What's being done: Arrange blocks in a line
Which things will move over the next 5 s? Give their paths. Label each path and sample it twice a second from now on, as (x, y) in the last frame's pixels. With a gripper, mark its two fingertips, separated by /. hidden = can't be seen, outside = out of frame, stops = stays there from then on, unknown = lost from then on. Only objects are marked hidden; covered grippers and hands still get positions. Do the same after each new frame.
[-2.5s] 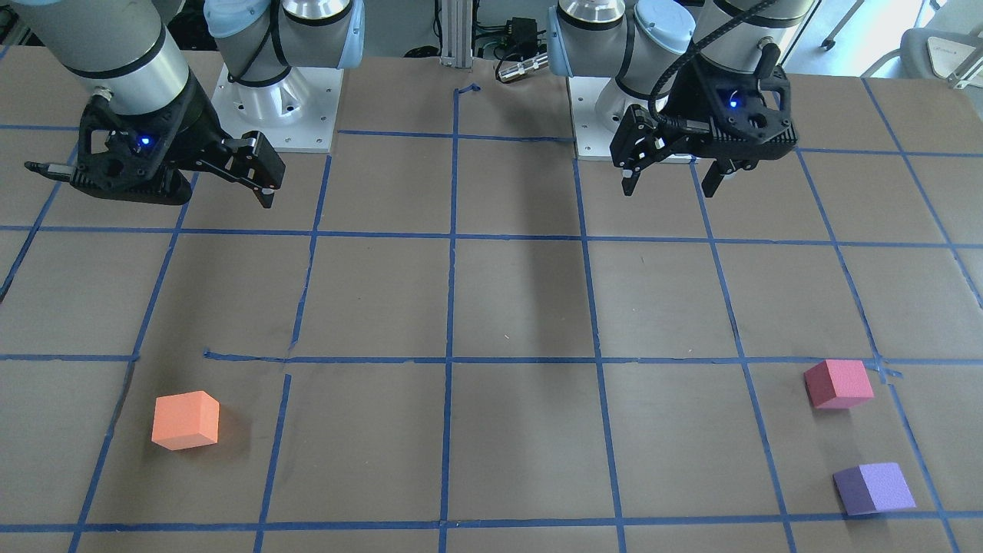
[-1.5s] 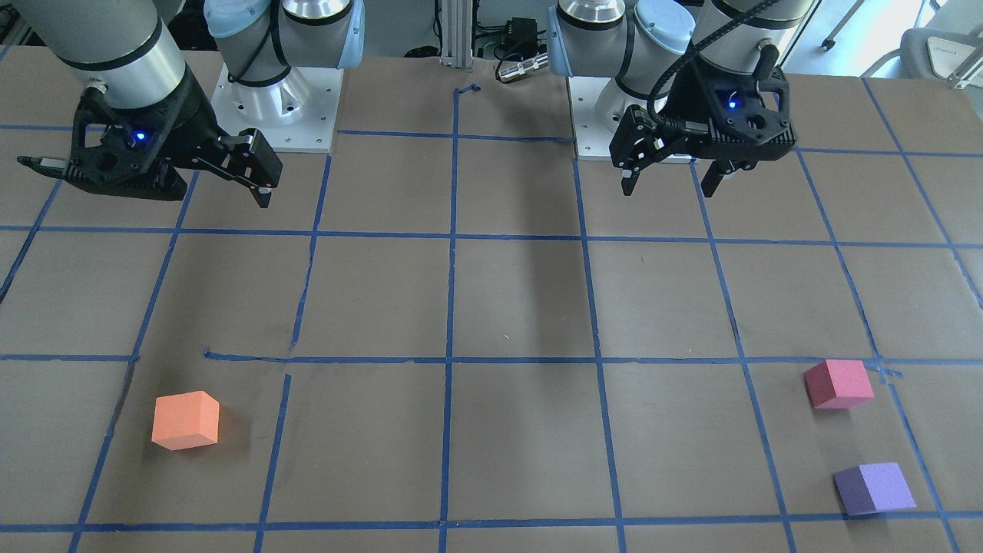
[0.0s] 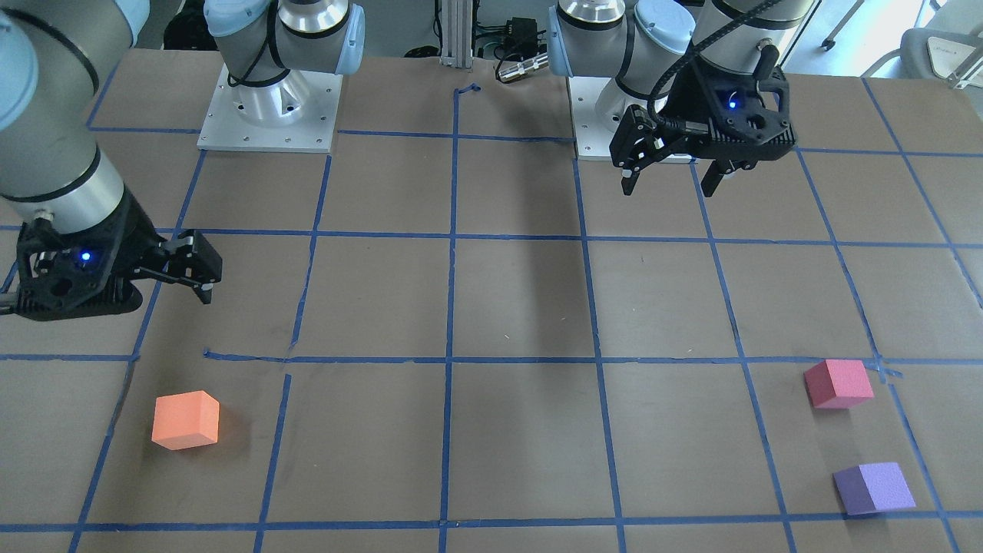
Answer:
orange block: (186, 419) (186, 419) (186, 419) (186, 419) (184, 422) (277, 424) (381, 425) (460, 425) (503, 425) stops
robot's right gripper: (205, 298)/(121, 307) (192, 398)/(115, 410) (211, 426)/(142, 438) (210, 429)/(151, 439) (201, 432)/(158, 439) (250, 442)/(205, 446) (394, 435)/(355, 433) (498, 433)/(461, 430) (535, 430)/(499, 426) (531, 428)/(495, 424) (532, 427)/(489, 423)

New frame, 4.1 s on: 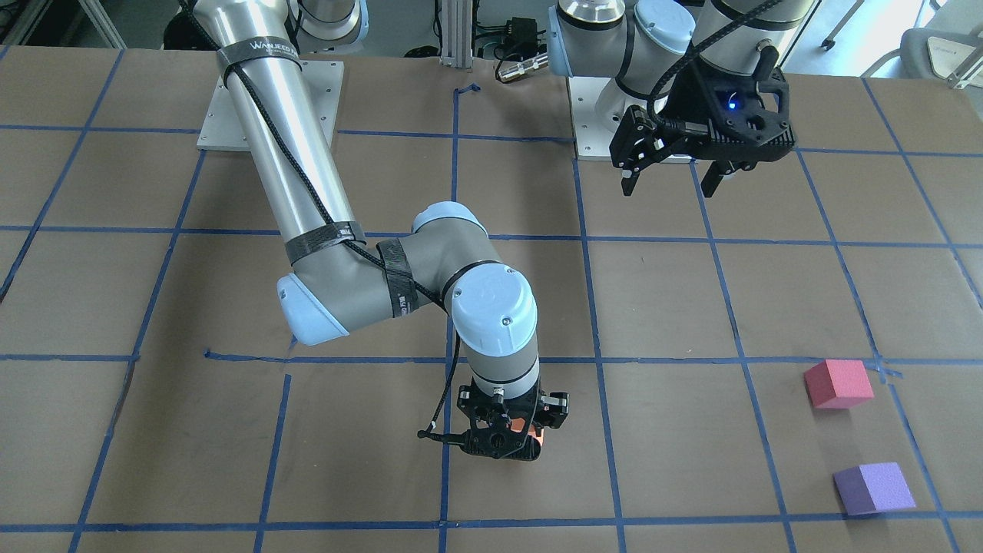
orange block: (513, 425) (512, 425) (511, 424) (510, 424) (510, 424) (510, 424) (510, 424) (510, 424) (514, 425) (527, 430) (540, 435)
robot's left gripper: (700, 194)/(628, 192) (700, 194)/(628, 192) (700, 195)/(628, 193) (710, 199)/(636, 197) (722, 274)/(647, 269) (655, 406)/(585, 389) (574, 447)/(513, 422) (535, 438)/(480, 408) (536, 443)/(483, 412) (537, 430)/(484, 403) (528, 429)/(495, 413)
robot's right gripper: (536, 430)/(499, 426) (530, 427)/(494, 424) (536, 426)/(482, 420) (498, 406)/(430, 399) (384, 359)/(306, 366) (251, 296)/(162, 312) (214, 257)/(127, 260) (211, 227)/(127, 217) (215, 208)/(129, 198) (229, 203)/(143, 196) (233, 203)/(147, 197)

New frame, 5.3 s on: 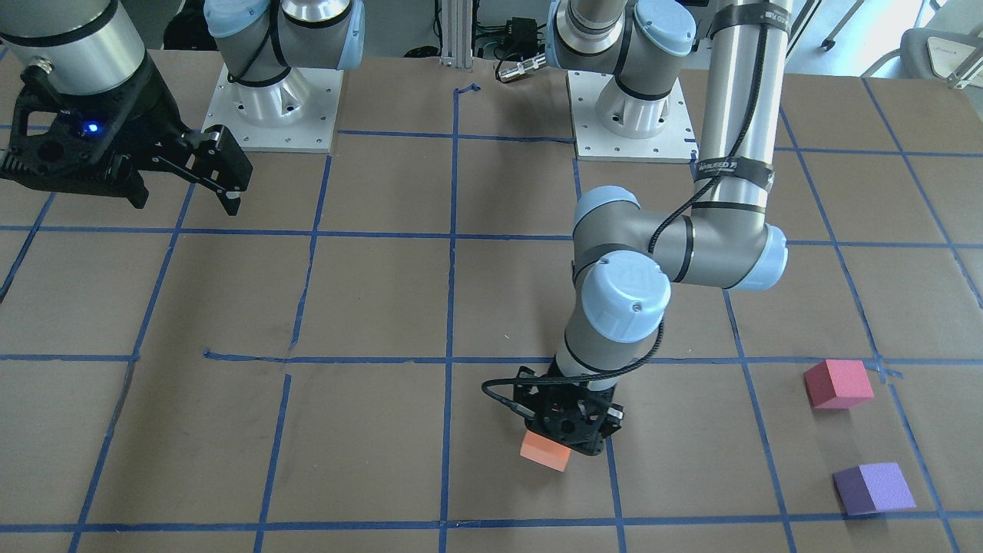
orange block: (548, 438) (675, 432) (801, 425) (869, 422) (885, 422) (883, 426) (870, 431) (865, 434) stops
robot's left gripper: (568, 437)/(533, 422) (689, 444)/(649, 436) (838, 427)/(802, 429) (894, 406)/(861, 407) (901, 411)/(868, 408) (902, 420)/(871, 419) (880, 427)/(851, 426) (877, 433)/(848, 431) stops
robot's right gripper: (232, 208)/(147, 201) (237, 214)/(153, 208) (238, 216)/(154, 209) (238, 216)/(154, 209) (239, 216)/(155, 210) (237, 214)/(153, 208) (235, 210)/(151, 203) (232, 199)/(147, 192) (228, 195)/(141, 186) (229, 187)/(142, 179) (229, 185)/(143, 177)

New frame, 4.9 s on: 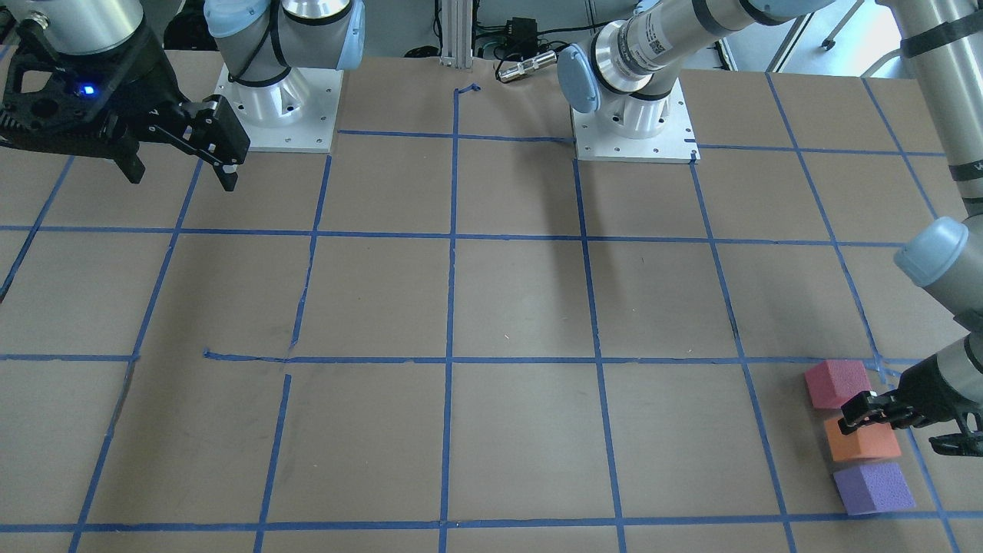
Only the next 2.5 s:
robot's left gripper: (870, 431)/(841, 430) (870, 427)/(834, 426) (896, 419)/(847, 417) (918, 358)/(860, 352) (820, 303)/(750, 294) (730, 211)/(654, 204)

